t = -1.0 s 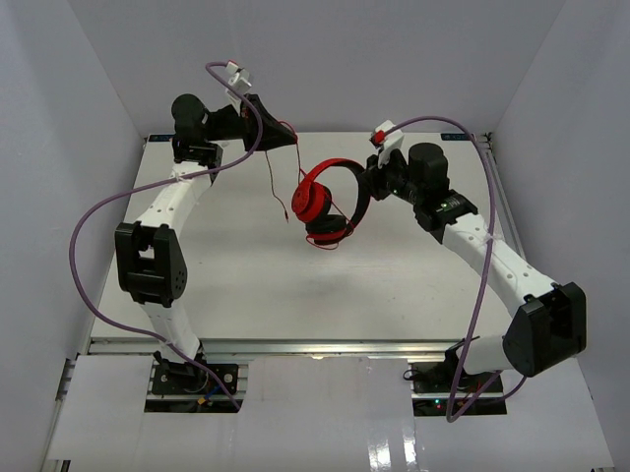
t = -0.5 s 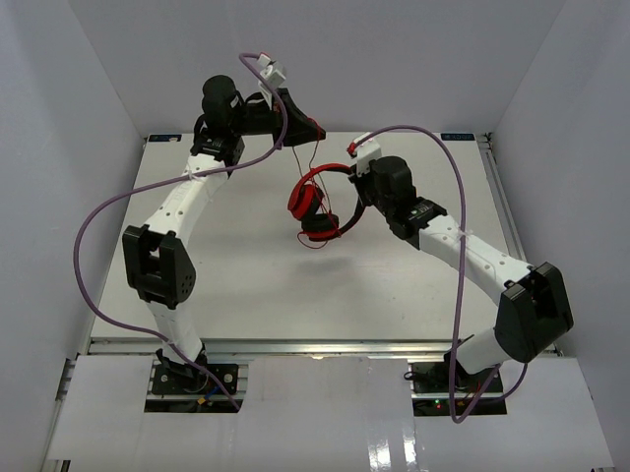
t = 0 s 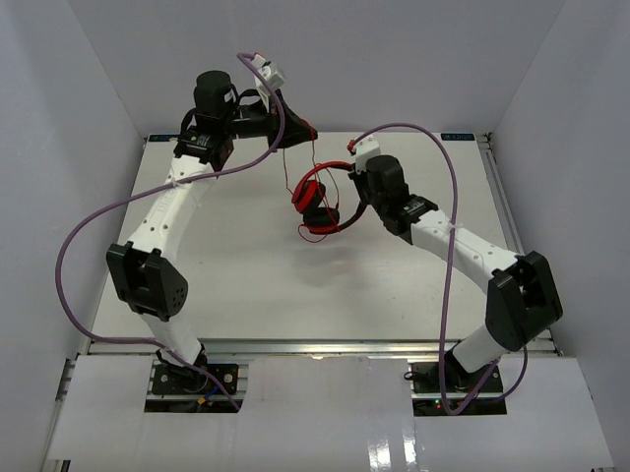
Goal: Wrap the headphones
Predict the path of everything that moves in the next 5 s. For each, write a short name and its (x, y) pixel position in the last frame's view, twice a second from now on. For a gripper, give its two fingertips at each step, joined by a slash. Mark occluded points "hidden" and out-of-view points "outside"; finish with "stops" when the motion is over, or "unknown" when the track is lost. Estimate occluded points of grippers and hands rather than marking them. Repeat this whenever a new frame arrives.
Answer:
red and black wired headphones: (329, 199) (323, 185) (324, 170) (326, 154) (322, 147) (325, 145) (326, 140) stops
robot's left gripper: (318, 134)/(318, 134) (311, 136)/(311, 136) (328, 167)/(328, 167) (334, 180)/(336, 181) (328, 184)/(335, 188) (307, 202)/(328, 216) (332, 225)/(350, 249) (355, 206)/(371, 228) (330, 230)/(350, 251) (327, 205)/(352, 219) (344, 195)/(344, 195)
robot's right gripper: (362, 180)/(365, 179) (357, 167)/(360, 165) (358, 154)/(361, 153) (355, 145)/(358, 145) (354, 148)/(357, 148) (357, 147)/(360, 147) (358, 140)/(361, 140) stops

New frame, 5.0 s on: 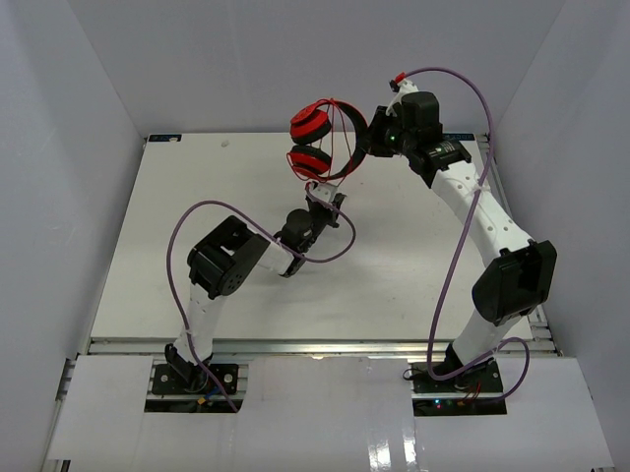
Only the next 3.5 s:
red and black wired headphones: (328, 141) (329, 145) (336, 160) (345, 190) (341, 210) (340, 216) (349, 225) (349, 224)
robot's left gripper: (343, 195)/(343, 195) (326, 213)/(326, 213) (312, 198)/(312, 198) (306, 199)/(306, 199) (310, 215)/(310, 215) (301, 209)/(301, 210) (292, 183)/(293, 184) (292, 205)/(294, 206)
robot's right gripper: (357, 141)/(360, 142) (360, 142)/(363, 142) (362, 151)/(364, 150) (376, 170)/(379, 169) (363, 198)/(365, 196) (362, 191)/(364, 189) (371, 201)/(372, 199) (368, 200)/(370, 198)

